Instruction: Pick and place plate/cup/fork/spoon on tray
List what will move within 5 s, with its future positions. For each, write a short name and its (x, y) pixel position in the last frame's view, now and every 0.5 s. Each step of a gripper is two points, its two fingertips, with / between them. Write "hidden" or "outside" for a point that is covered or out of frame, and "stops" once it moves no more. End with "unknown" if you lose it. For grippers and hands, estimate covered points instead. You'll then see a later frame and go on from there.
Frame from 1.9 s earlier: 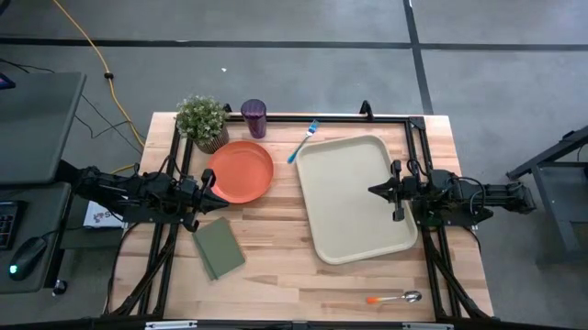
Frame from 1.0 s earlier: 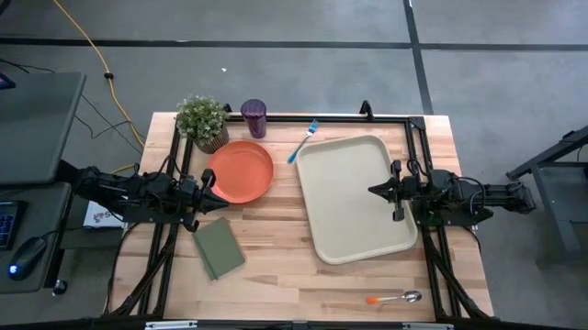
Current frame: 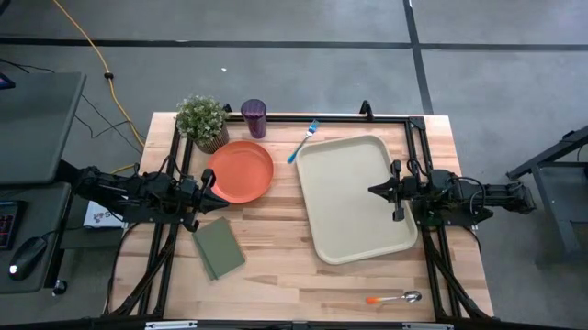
robot's left gripper: (228, 205)/(228, 205) (228, 205)/(228, 205) (228, 205)/(228, 205) (228, 205)/(228, 205) (228, 205)/(228, 205) (228, 205)/(228, 205) (228, 205)/(228, 205) (228, 205)/(228, 205) (225, 194)/(225, 194) (253, 195)/(253, 195) (299, 182)/(299, 182)
robot's right gripper: (368, 190)/(368, 190) (368, 190)/(368, 190) (368, 190)/(368, 190) (368, 190)/(368, 190) (368, 190)/(368, 190) (368, 190)/(368, 190) (368, 190)/(368, 189) (375, 182)/(375, 182) (365, 160)/(365, 160) (350, 200)/(350, 200) (357, 229)/(357, 229)

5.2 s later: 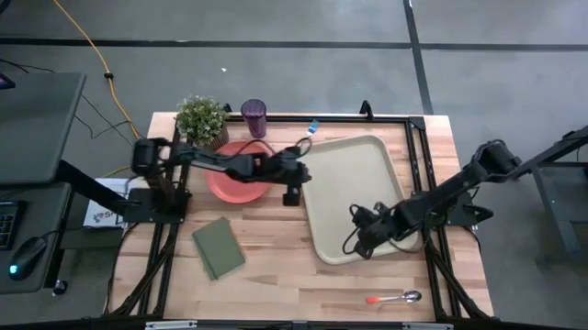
beige tray: (356, 199) (356, 199) (351, 196) (346, 192) (341, 189) (339, 195) (337, 200) (338, 201) (338, 201) (343, 200) (345, 200)
blue-handled fork: (303, 141) (303, 141) (302, 141) (300, 140) (299, 139) (294, 140) (290, 140) stops
robot's left gripper: (311, 178)/(311, 178) (317, 172)/(317, 172) (305, 168)/(305, 168) (291, 181)/(291, 181) (282, 201)/(282, 201) (295, 247)/(295, 247) (295, 222)/(295, 222) (281, 184)/(281, 184) (276, 187)/(276, 187) (271, 177)/(271, 177) (264, 166)/(264, 166)
robot's right gripper: (358, 233)/(358, 233) (354, 241)/(354, 241) (356, 240)/(356, 240) (367, 230)/(367, 230) (377, 207)/(377, 207) (377, 194)/(377, 194) (380, 195)/(380, 195) (380, 184)/(380, 184) (387, 172)/(387, 172) (396, 168)/(396, 168) (392, 163)/(392, 163)

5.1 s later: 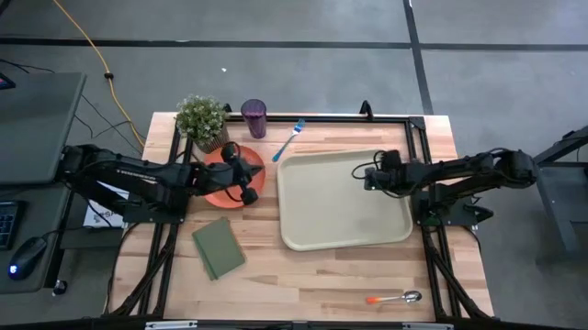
robot's left gripper: (263, 168)/(263, 168) (259, 119)/(262, 123) (258, 104)/(266, 116) (257, 114)/(265, 125) (263, 120)/(263, 121) (287, 141)/(287, 141) (296, 191)/(296, 191) (297, 181)/(297, 181) stops
robot's right gripper: (385, 162)/(385, 162) (371, 158)/(371, 158) stops

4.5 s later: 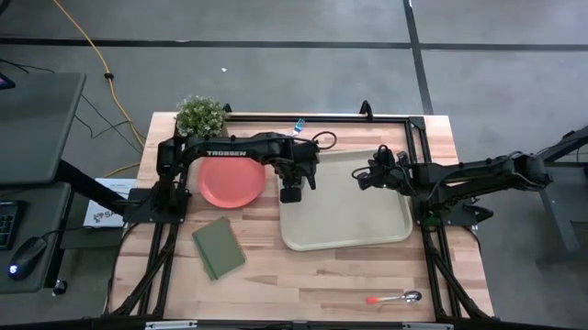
robot's left gripper: (297, 180)/(297, 182) (297, 178)/(297, 184) (300, 171)/(300, 183) (300, 150)/(301, 163) (296, 125)/(300, 139) (281, 146)/(283, 159) (276, 153)/(277, 167) stops
robot's right gripper: (368, 161)/(368, 161) (368, 161)/(368, 161) (367, 161)/(367, 161) (367, 161)/(367, 161) (367, 161)/(367, 161) (361, 163)/(361, 163) (334, 185)/(334, 185) (355, 237)/(356, 230) (386, 295)/(391, 290) (393, 304)/(397, 297) (394, 303)/(397, 295)

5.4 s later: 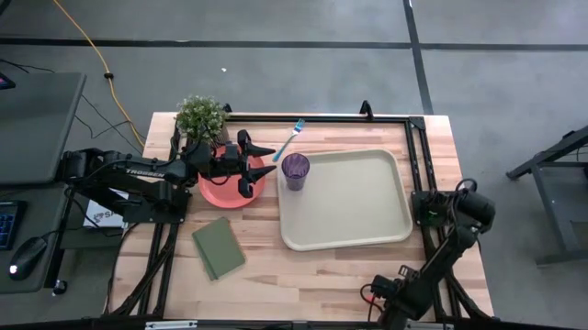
orange-handled spoon: (395, 298) (386, 283) hidden hidden (324, 235) (328, 240) (321, 237) (318, 237) (318, 237) (313, 230) (290, 207)
robot's left gripper: (276, 152)/(277, 166) (276, 152)/(277, 166) (278, 162)/(277, 175) (282, 197)/(279, 208) (295, 240)/(292, 249) (297, 237)/(296, 245) (295, 239)/(296, 246) (297, 238)/(298, 246) (295, 241)/(296, 241) (294, 235)/(294, 235) (276, 220)/(276, 220)
robot's right gripper: (397, 301)/(400, 294) (397, 287)/(398, 287) (377, 252)/(377, 252) (350, 221)/(350, 221) (323, 222)/(323, 222) (327, 230)/(327, 230) (319, 228)/(319, 228) (314, 227)/(314, 227) (314, 228)/(314, 228) (318, 224)/(316, 216) (336, 210)/(337, 196)

